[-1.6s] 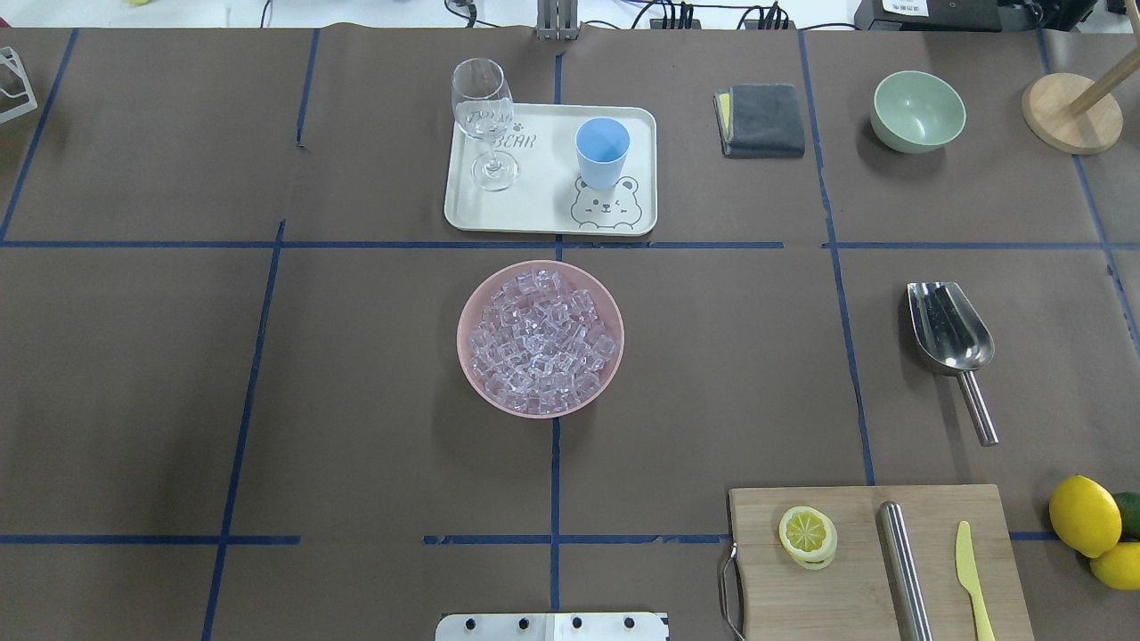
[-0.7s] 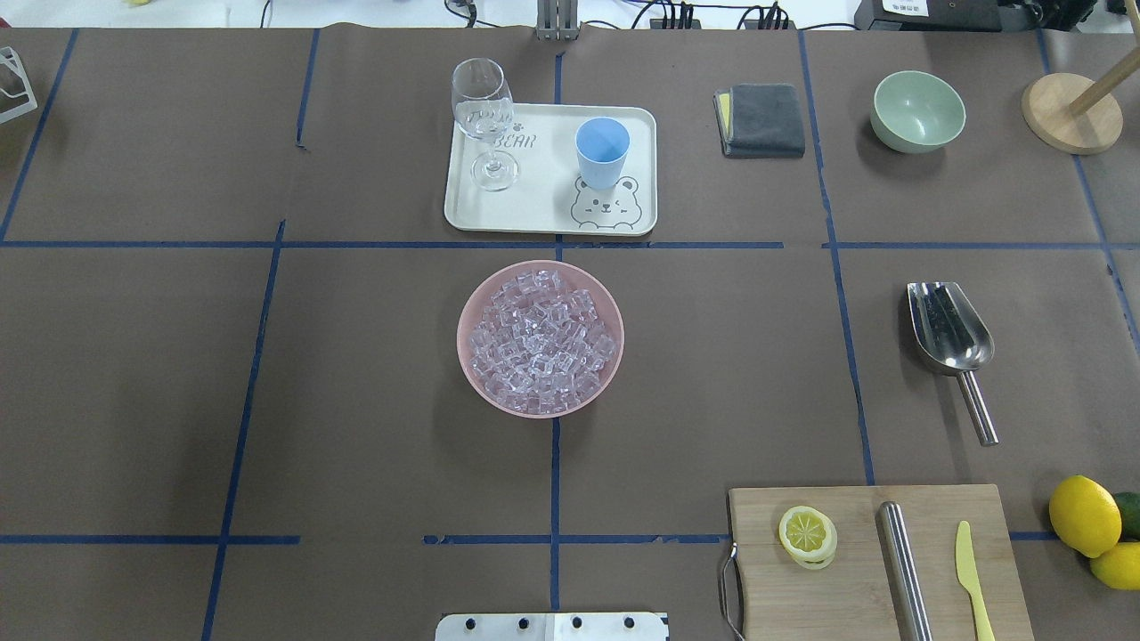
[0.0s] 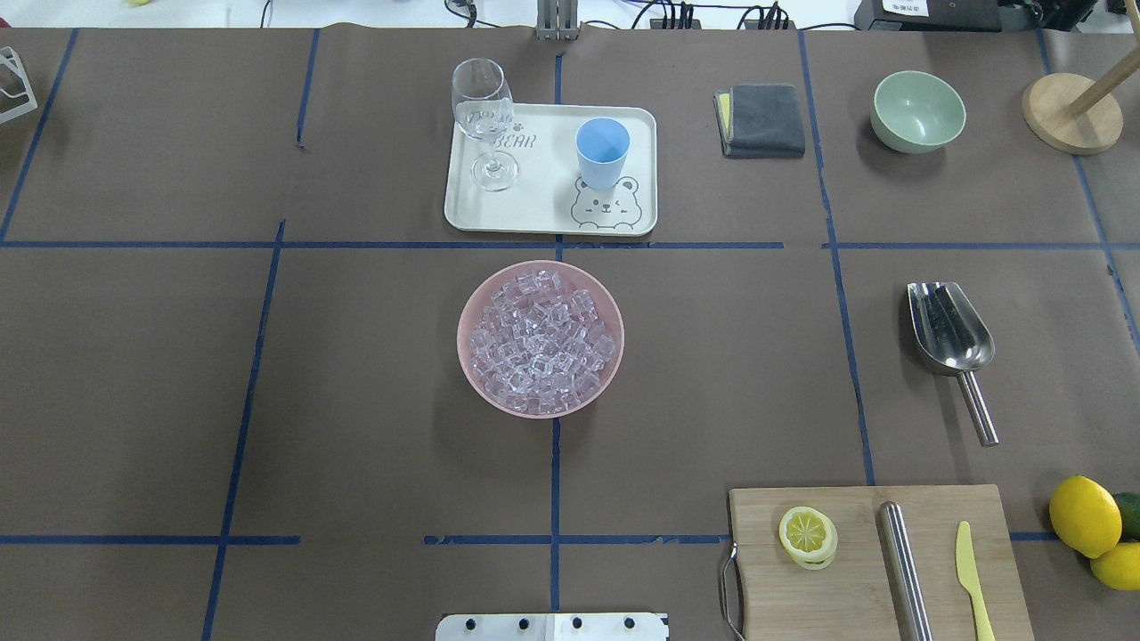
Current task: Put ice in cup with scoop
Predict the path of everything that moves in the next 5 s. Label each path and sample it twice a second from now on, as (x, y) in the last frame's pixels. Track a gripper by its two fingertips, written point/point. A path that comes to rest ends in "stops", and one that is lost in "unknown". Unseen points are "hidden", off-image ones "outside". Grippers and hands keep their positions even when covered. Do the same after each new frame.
metal scoop: (955, 342) (955, 342) (955, 342) (955, 342) (955, 342) (955, 342) (955, 342) (955, 342) (955, 342) (956, 342) (976, 287)
robot's left gripper: outside (81, 172)/(112, 220) (127, 197)/(152, 248) (214, 228)/(225, 286) (255, 208)/(266, 272) (268, 198)/(281, 263) stops
robot's right gripper: outside outside outside (1058, 305)/(1129, 316) (971, 353)/(1041, 363) (957, 377)/(1027, 386) (943, 396)/(1011, 402) (937, 408)/(1000, 412) (941, 412)/(987, 415) (950, 413)/(966, 414) (957, 372)/(973, 373)

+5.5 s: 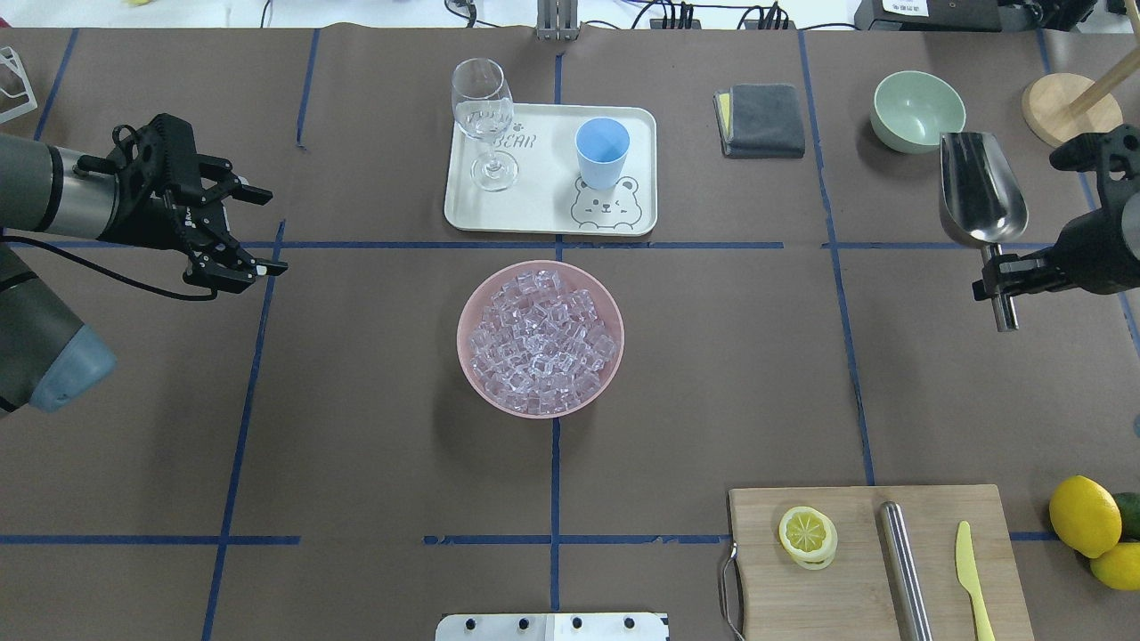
metal scoop: (985, 208) (964, 159) (909, 143) (850, 191) (817, 251) (785, 273) (751, 270) (721, 274) (695, 279) (655, 301) (648, 313)
robot's left gripper: (271, 203)/(284, 268) (276, 200)/(290, 265) (292, 202)/(307, 265) (331, 237)/(342, 300) (391, 313)/(395, 368) (420, 345)/(421, 406) (447, 319)/(455, 381) (457, 315)/(467, 378) stops
robot's right gripper: (974, 295)/(990, 295) (954, 241)/(971, 237) (921, 215)/(933, 202) (913, 272)/(921, 255) (893, 299)/(898, 281) (885, 293)/(887, 273) (847, 291)/(849, 272) (823, 293)/(824, 274) (771, 296)/(772, 277) (730, 307)/(731, 289) (734, 307)/(735, 289)

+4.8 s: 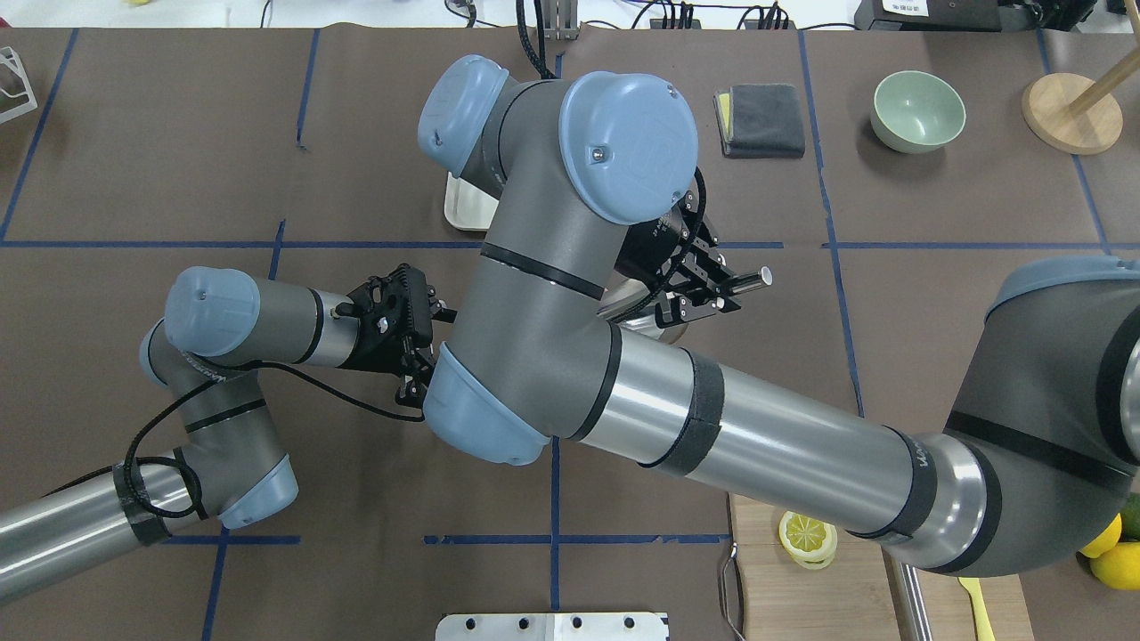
metal scoop: (648, 310) (647, 319) (640, 326) (631, 332) (623, 338) (619, 335) (608, 334) (596, 334) (584, 333) (570, 333) (558, 334)
robot's right gripper: (732, 308)/(733, 290) (733, 312)/(733, 294) (726, 323)/(725, 306) (719, 332)/(718, 314) (708, 331)/(708, 314) (710, 321)/(709, 303) (708, 312)/(707, 295) (685, 317)/(685, 300) (670, 326)/(670, 309) (651, 326)/(651, 309) (639, 330)/(639, 314)

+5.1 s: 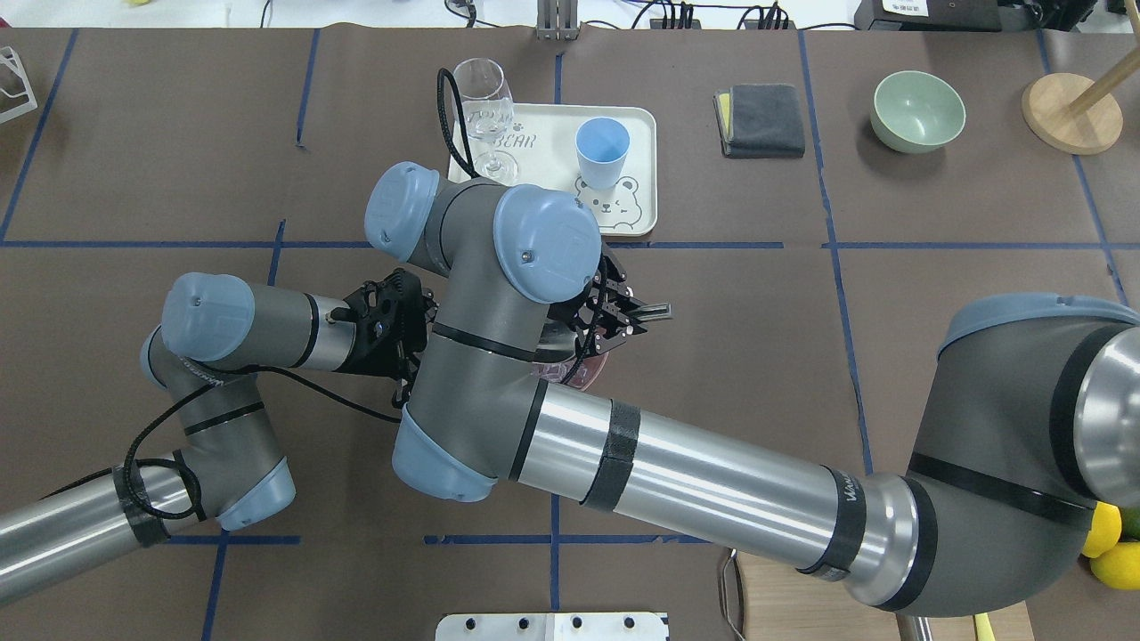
metal scoop: (556, 335) (562, 341) (577, 347) (583, 312) (590, 277) (635, 224) (679, 172) (715, 128) (706, 129) (702, 130) hidden
robot's left gripper: (459, 325)/(468, 388) (459, 325)/(468, 388) (459, 325)/(468, 388) (459, 325)/(468, 388) (457, 325)/(466, 388) (430, 309)/(440, 372) (318, 244)/(337, 302) (173, 142)/(207, 191) (45, 123)/(90, 168) (36, 142)/(84, 181) (35, 148)/(85, 184)
robot's right gripper: (638, 332)/(638, 316) (656, 345)/(655, 329) (658, 356)/(659, 340) (658, 345)/(660, 330) (668, 316)/(671, 300) (735, 248)/(742, 234) (801, 219)/(809, 206) (785, 196)/(795, 183) (784, 209)/(794, 196) (756, 207)/(767, 195) (742, 201)/(753, 189)

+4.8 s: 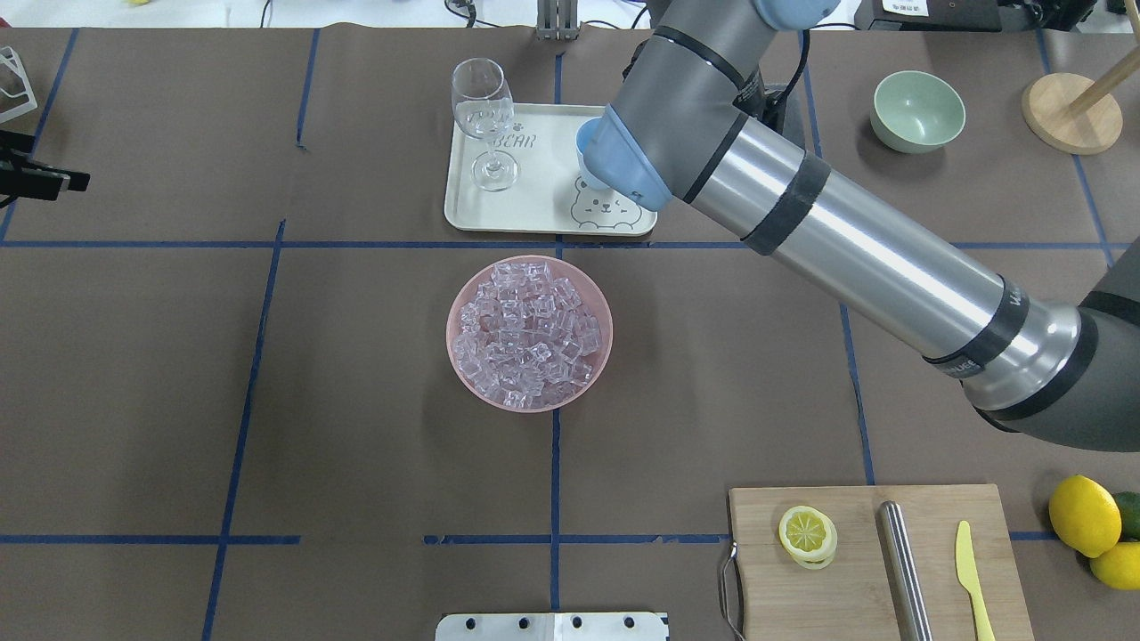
metal scoop: hidden hidden (668, 135) (679, 140) (691, 137) (697, 129) (759, 122) (839, 120) (976, 105) (1066, 121) (1104, 171)
robot's left gripper: (35, 146)/(85, 182) (35, 150)/(85, 185) (34, 152)/(84, 187) (33, 153)/(82, 188) (32, 154)/(82, 189) (31, 154)/(81, 189) (35, 148)/(85, 183) (28, 146)/(79, 181) (16, 134)/(70, 171) (9, 125)/(65, 161) outside/(59, 173)
robot's right gripper: (750, 205)/(761, 193) (731, 198)/(742, 186) (748, 199)/(758, 185) (770, 175)/(778, 160) (780, 167)/(787, 151) (782, 160)/(789, 144) (842, 172)/(851, 156) (931, 191)/(942, 177) (1068, 184)/(1082, 173) (1123, 196)/(1138, 187) (1127, 274)/outside

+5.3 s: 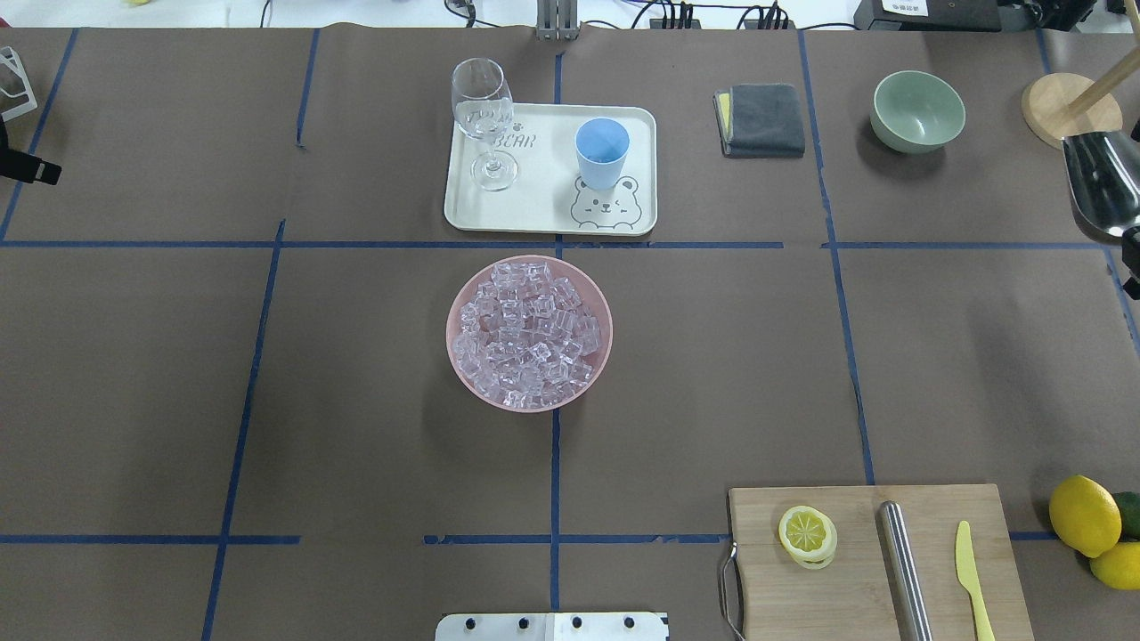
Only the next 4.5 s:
metal scoop: (1115, 205) (1073, 289) (1053, 312) (1036, 324) (1020, 337) stops
robot's left gripper: outside/(51, 180) outside/(41, 183) outside/(38, 186) outside/(39, 185) outside/(39, 184) outside/(33, 184) outside outside outside outside
robot's right gripper: (1128, 314)/outside (1080, 377)/(1097, 376) (1043, 409)/(1060, 408) (1023, 414)/(1039, 414) (1008, 408)/(1065, 409) (1085, 302)/outside outside outside outside outside

